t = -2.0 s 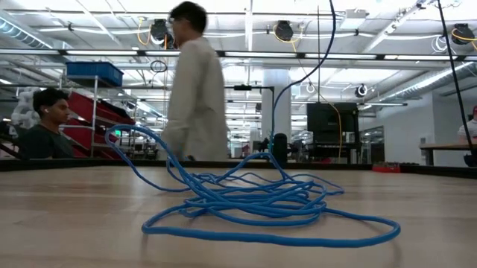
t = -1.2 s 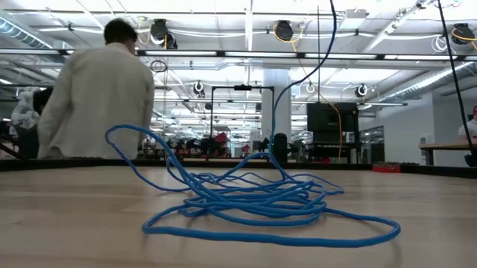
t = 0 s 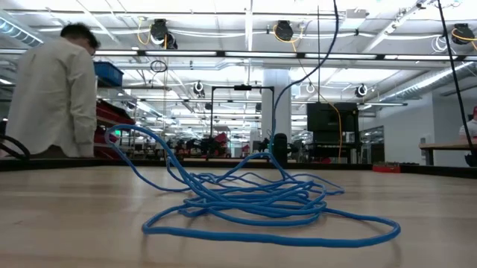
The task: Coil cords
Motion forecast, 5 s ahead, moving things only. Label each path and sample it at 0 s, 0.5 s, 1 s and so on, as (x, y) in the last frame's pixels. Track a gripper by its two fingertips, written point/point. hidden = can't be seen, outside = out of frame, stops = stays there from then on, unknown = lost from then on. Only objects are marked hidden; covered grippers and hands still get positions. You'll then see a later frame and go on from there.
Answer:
blue cord: (258, 189) (258, 189) (258, 189) (256, 189) (253, 189) (248, 187) (247, 185) (251, 185) (254, 185) (257, 187) (260, 189)

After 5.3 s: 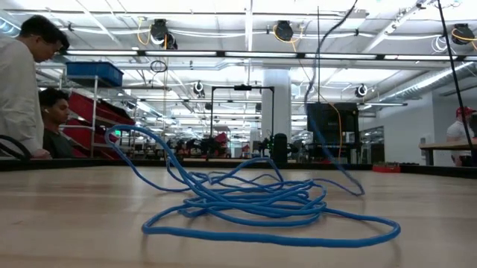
blue cord: (261, 190) (260, 190) (260, 190) (262, 189) (264, 188) (264, 189) (264, 189) (263, 189) (259, 190) (251, 187) (244, 183)
left gripper: outside outside outside outside outside outside (350, 4)/(350, 1) (350, 10)/(354, 4) (326, 22)/(332, 15) outside outside

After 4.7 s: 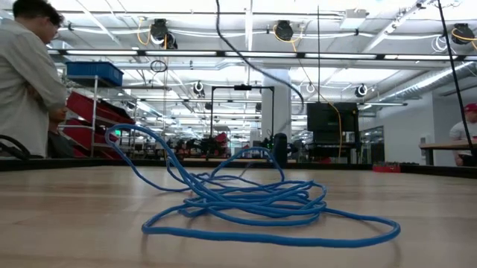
blue cord: (247, 184) (242, 183) (242, 185) (242, 186) (245, 186) (251, 186) (257, 185) (259, 185) (258, 185) (263, 185) (263, 185)

